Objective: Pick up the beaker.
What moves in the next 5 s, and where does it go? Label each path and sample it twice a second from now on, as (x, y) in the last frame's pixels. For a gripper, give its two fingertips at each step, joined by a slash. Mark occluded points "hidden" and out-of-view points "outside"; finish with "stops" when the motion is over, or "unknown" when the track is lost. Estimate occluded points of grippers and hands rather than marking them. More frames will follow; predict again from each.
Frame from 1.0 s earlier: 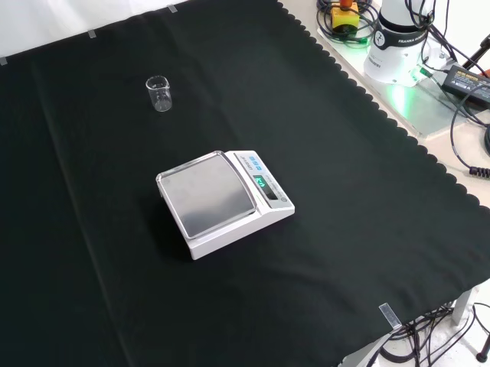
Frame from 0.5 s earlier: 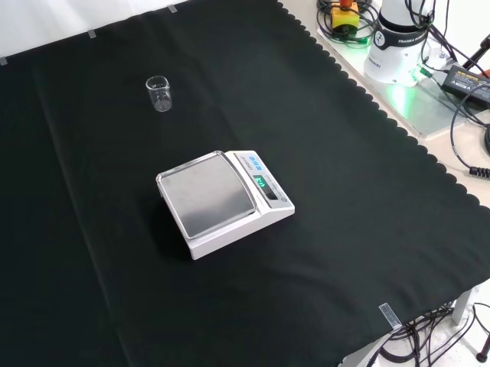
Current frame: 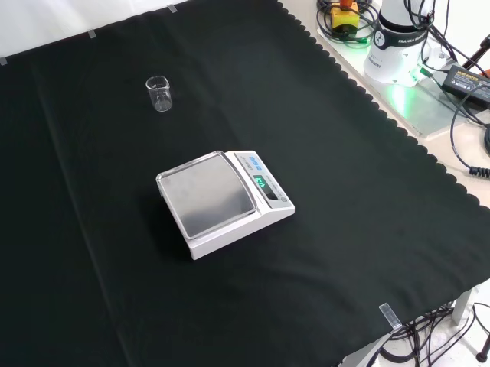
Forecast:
robot gripper: outside outside (165, 0)/(222, 4) (132, 4)/(191, 18) (116, 16)/(172, 30) (111, 31)/(163, 45) (117, 46)/(166, 58) (124, 61)/(170, 73) (129, 73)/(174, 84) (136, 83)/(178, 93) (142, 89)/(180, 97)

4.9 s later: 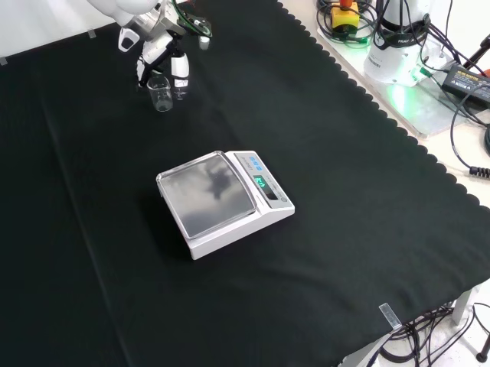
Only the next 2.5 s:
clear glass beaker: (160, 94) (168, 94) (170, 94) (173, 83) (173, 67) (179, 63)
robot gripper: (141, 89)/(180, 98) (147, 85)/(179, 94) (149, 84)/(180, 94) (152, 75)/(186, 83) (150, 58)/(189, 67) (155, 57)/(197, 64)

